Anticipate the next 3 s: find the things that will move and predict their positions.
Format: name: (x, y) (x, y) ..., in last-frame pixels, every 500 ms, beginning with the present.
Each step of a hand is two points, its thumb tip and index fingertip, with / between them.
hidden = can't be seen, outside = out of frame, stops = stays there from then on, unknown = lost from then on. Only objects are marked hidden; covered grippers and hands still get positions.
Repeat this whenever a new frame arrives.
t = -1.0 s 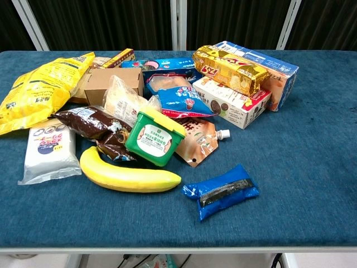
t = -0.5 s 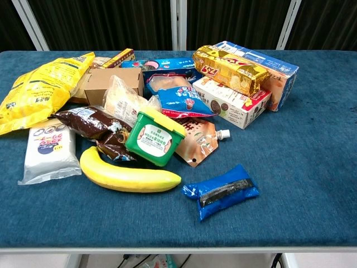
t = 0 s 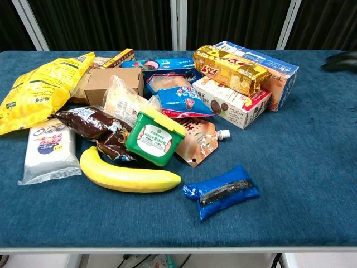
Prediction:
blue pouch with black tape: (221, 192) (221, 192) (221, 192) (224, 191) (218, 148) (197, 62) (185, 23)
five-fingered robot hand: (356, 151)/(322, 68) (277, 201)/(228, 122) (236, 209)/(196, 151) (229, 204)/(204, 170) (221, 158)/(207, 132) (196, 73)/(188, 45) (182, 33)/(177, 6)

